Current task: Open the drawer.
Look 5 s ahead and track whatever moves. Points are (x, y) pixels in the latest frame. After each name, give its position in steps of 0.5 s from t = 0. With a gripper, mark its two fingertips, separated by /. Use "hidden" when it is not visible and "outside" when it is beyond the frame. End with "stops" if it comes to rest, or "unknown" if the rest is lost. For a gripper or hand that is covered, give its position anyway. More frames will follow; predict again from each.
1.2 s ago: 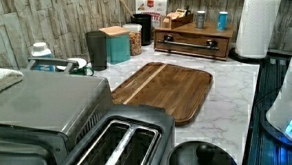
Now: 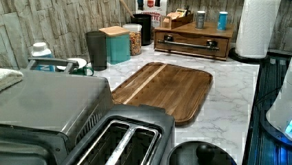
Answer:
black robot gripper: (141, 10)/(157, 6) (160, 11)/(169, 7) (167, 17)/(176, 12) (173, 25)/(180, 18) (179, 33)/(184, 25) (183, 38)/(188, 31) (181, 38)/(186, 31) (178, 39)/(185, 32) (180, 46)/(187, 39) (182, 52)/(188, 45) (181, 57)/(188, 49)

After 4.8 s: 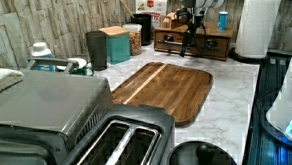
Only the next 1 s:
black robot gripper: (182, 57)/(188, 48) (181, 58)/(186, 51) (180, 59)/(184, 53)

